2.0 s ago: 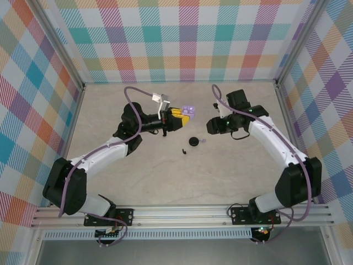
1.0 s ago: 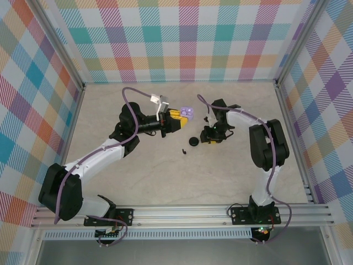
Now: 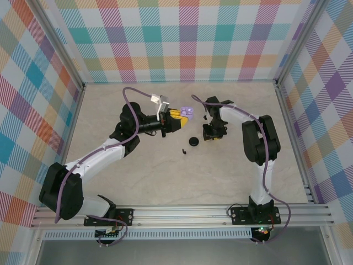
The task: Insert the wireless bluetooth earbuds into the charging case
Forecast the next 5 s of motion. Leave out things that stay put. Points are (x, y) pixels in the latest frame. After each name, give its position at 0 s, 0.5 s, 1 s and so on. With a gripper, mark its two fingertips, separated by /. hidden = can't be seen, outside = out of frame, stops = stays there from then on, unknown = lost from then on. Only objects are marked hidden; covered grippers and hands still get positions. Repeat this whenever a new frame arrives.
robot's right gripper: (208, 140)/(213, 139) (208, 136)/(215, 136) (206, 140)/(213, 141) (207, 142)/(213, 143) (206, 137)/(213, 138) (204, 137)/(213, 137) (202, 132)/(210, 133) (206, 135)/(212, 134) stops

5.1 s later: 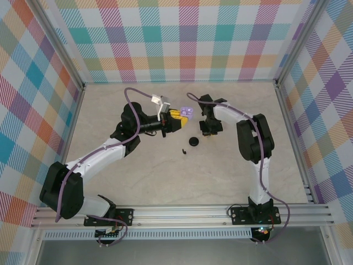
purple charging case: (187, 113) (185, 113) (184, 113) (184, 113) (184, 113) (184, 113) (184, 113) (184, 113) (183, 118) (184, 120) (187, 124)
robot's left gripper: (186, 116)/(187, 119) (184, 115)/(186, 117) (183, 115)/(185, 117) (183, 116)/(185, 118) (183, 116)/(185, 118) (183, 116)/(185, 118) (183, 116)/(185, 118) (182, 116)/(184, 118) (181, 121)/(183, 122) (183, 124)/(185, 125) (186, 127)/(187, 128)
robot's right gripper: (208, 135)/(210, 134) (216, 129)/(217, 129) (213, 132)/(216, 132) (212, 136)/(215, 135) (211, 136)/(216, 136) (211, 136)/(216, 136) (211, 136)/(214, 136) (212, 136)/(214, 136) (213, 123)/(215, 123) (212, 128)/(214, 127) (210, 125)/(212, 124)

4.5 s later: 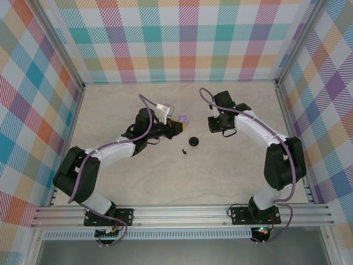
purple charging case: (184, 120) (187, 124) (191, 127) (195, 130) (196, 128) (195, 128) (195, 128) (195, 126) (194, 125) stops
robot's left gripper: (183, 124)/(185, 125) (185, 127)/(187, 128) (191, 130)/(193, 132) (194, 132)/(195, 134) (195, 130)/(196, 132) (195, 130)/(196, 132) (195, 130)/(196, 132) (195, 129)/(196, 131) stops
robot's right gripper: (212, 127)/(214, 127) (210, 125)/(212, 125) (203, 122)/(205, 121) (200, 121)/(202, 120) (199, 122)/(201, 121) (198, 123)/(200, 122) (197, 125)/(199, 124) (195, 126)/(199, 124) (194, 126)/(201, 122) (206, 118)/(216, 116) (205, 118)/(210, 117)

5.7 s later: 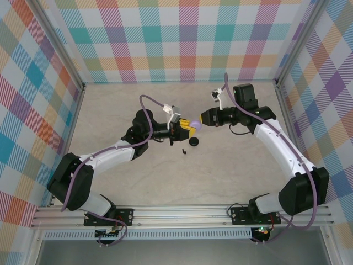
purple charging case: (195, 126) (194, 122) (187, 124) (183, 127) (181, 130) (181, 131) (181, 131) hidden hidden hidden hidden
robot's left gripper: (194, 127)/(195, 130) (193, 124)/(195, 126) (187, 124)/(189, 125) (181, 131)/(184, 131) (178, 132)/(183, 132) (172, 129)/(181, 129) (168, 126)/(176, 125) (179, 140)/(186, 137) (185, 143)/(192, 139) (191, 143)/(195, 140) (191, 142)/(196, 139)
robot's right gripper: (199, 118)/(203, 117) (206, 118)/(211, 117) (210, 124)/(217, 123) (210, 127)/(216, 125) (209, 127)/(216, 126) (208, 132)/(215, 131) (204, 138)/(210, 138) (197, 132)/(202, 133) (195, 131)/(199, 132) (195, 134)/(199, 134) (200, 135)/(204, 135)

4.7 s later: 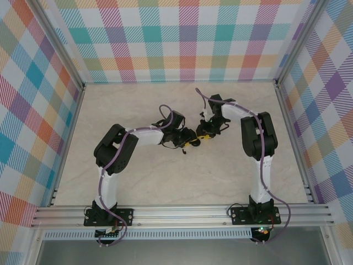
black charging case: (195, 142) (195, 142) (195, 143) (195, 143) (195, 143) (195, 143) (195, 143) (195, 144) (194, 138) (194, 122) (194, 107)
robot's left gripper: (191, 143)/(196, 139) (190, 143)/(196, 139) (190, 143)/(195, 139) (190, 143)/(195, 140) (191, 143)/(195, 141) (191, 143)/(195, 140) (192, 144)/(196, 141) (195, 144)/(196, 142) (192, 136)/(194, 135) (194, 108)/(196, 109) (196, 105)/(196, 106)
robot's right gripper: (198, 137)/(201, 138) (201, 133)/(205, 135) (200, 140)/(204, 141) (198, 139)/(201, 140) (199, 139)/(202, 141) (199, 141)/(201, 142) (198, 141)/(200, 142) (198, 142)/(200, 143) (206, 127)/(210, 129) (209, 115)/(213, 114) (208, 112)/(209, 109)

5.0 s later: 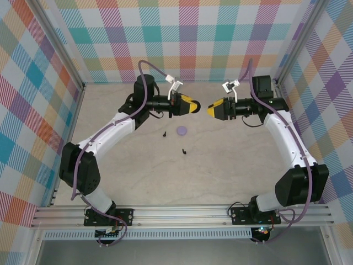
black charging case: (194, 107) (196, 104) (196, 105) (196, 105) (196, 105) (197, 104) (200, 100) stops
robot's left gripper: (196, 105)/(196, 106) (198, 102)/(198, 104) (199, 103)/(199, 105) (199, 103)/(199, 105) (198, 101)/(199, 104) (196, 98)/(199, 102) (190, 93)/(192, 96) (191, 95)/(194, 99) (196, 98)/(198, 103) (198, 99)/(200, 103) (199, 99)/(200, 102)
robot's right gripper: (208, 112)/(209, 108) (201, 112)/(201, 109) (197, 111)/(198, 107) (197, 110)/(197, 108) (196, 109)/(196, 107) (198, 109)/(198, 108) (204, 104)/(205, 103) (204, 102)/(205, 100) (202, 103)/(203, 102) stops

